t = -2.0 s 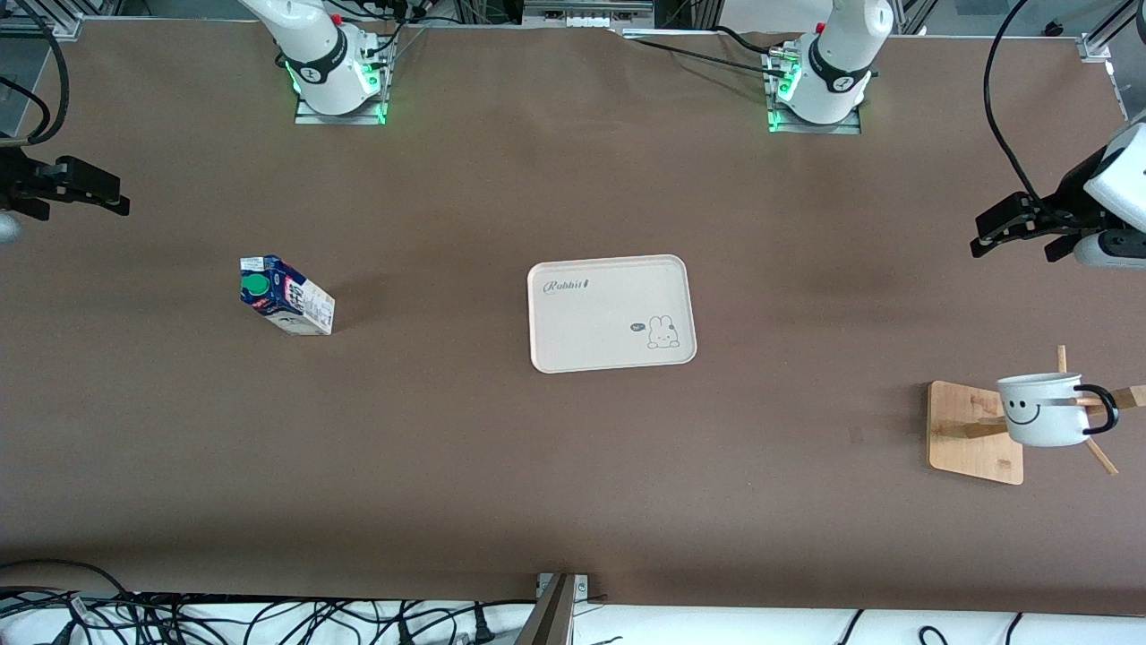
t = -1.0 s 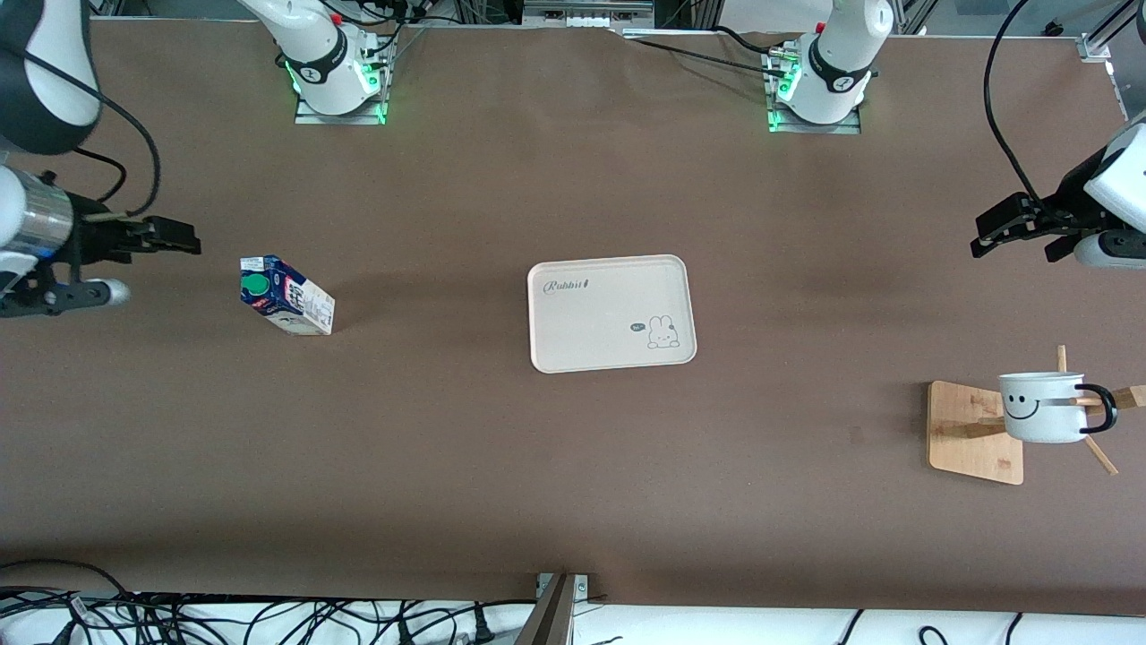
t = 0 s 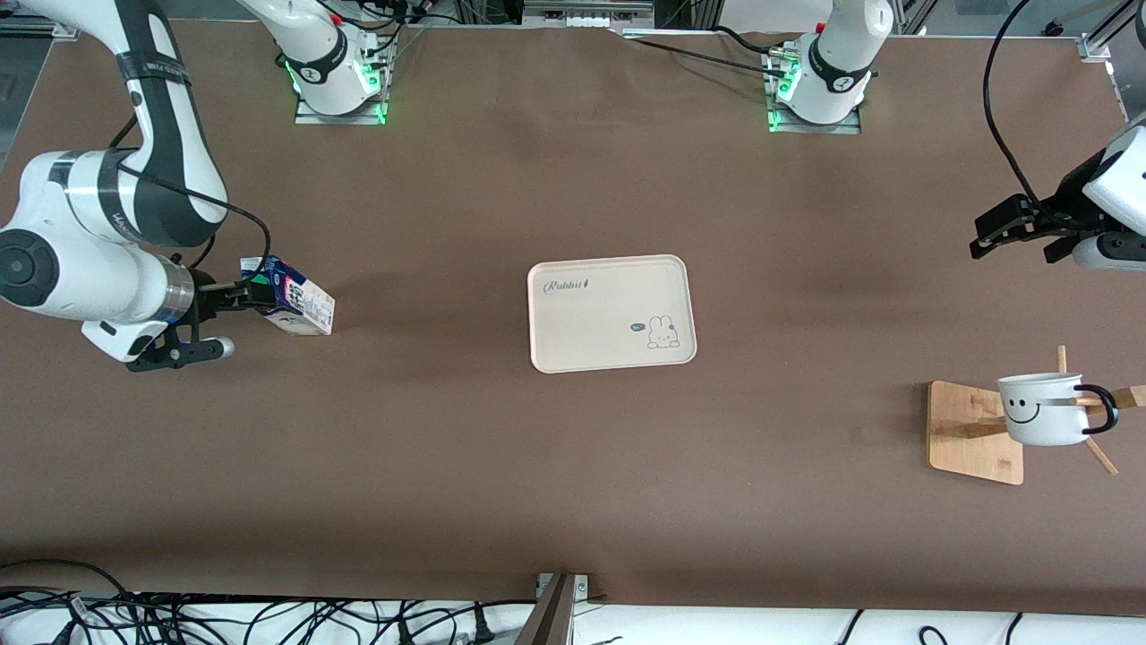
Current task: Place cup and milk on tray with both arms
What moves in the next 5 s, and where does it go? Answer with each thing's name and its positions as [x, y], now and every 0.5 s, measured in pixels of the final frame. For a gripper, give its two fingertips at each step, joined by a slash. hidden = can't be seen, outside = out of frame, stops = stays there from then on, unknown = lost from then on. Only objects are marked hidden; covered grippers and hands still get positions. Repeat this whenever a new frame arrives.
blue and white milk carton: [288, 296] [288, 296] [288, 296] [288, 296] [288, 296] [287, 300] [306, 326] [406, 323] [489, 308] [535, 296] [564, 287]
robot's left gripper: [974, 252]/[1043, 257] [974, 253]/[1042, 258] [973, 265]/[1042, 270] [969, 270]/[1036, 274] [971, 295]/[1041, 299] [952, 354]/[1019, 358] [955, 382]/[1023, 387] [971, 390]/[1041, 396] [989, 387]/[1062, 395] [1009, 394]/[1048, 398] [1013, 396]/[1026, 397]
robot's right gripper: [215, 311]/[269, 303] [232, 299]/[284, 290] [233, 288]/[284, 279] [234, 284]/[285, 275] [242, 281]/[284, 274] [251, 284]/[278, 280] [270, 298]/[300, 293] [373, 289]/[404, 286] [463, 276]/[494, 277] [525, 256]/[555, 255] [539, 267]/[567, 263]

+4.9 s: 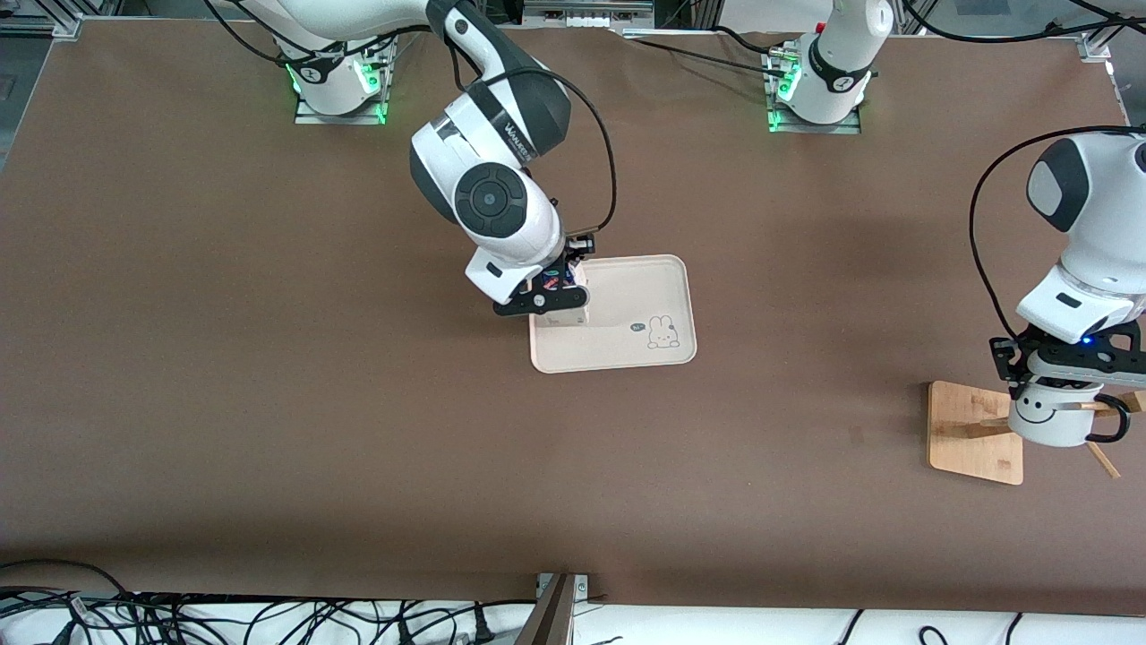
white smiley mug: [1056, 412] [1056, 414] [1048, 413] [1041, 393] [1000, 358] [852, 328] [750, 312] [679, 300] [673, 295] stops
robot's left gripper: [1013, 396]/[1033, 398] [1015, 394]/[1023, 395] [1013, 393]/[1020, 393] [998, 369]/[1005, 370] [971, 332]/[979, 334] [834, 297]/[839, 300] [693, 270]/[698, 272] [659, 275]/[663, 277] [652, 273]/[656, 275] [635, 263]/[661, 277] [653, 275]/[698, 295]
robot's right gripper: [540, 264]/[569, 261] [538, 269]/[566, 266] [545, 265]/[574, 261] [521, 277]/[573, 272] [490, 268]/[549, 272] [379, 257]/[445, 269] [123, 269]/[187, 276] [82, 262]/[154, 266] [34, 252]/[108, 250] [55, 225]/[125, 223] [41, 214]/[116, 214]

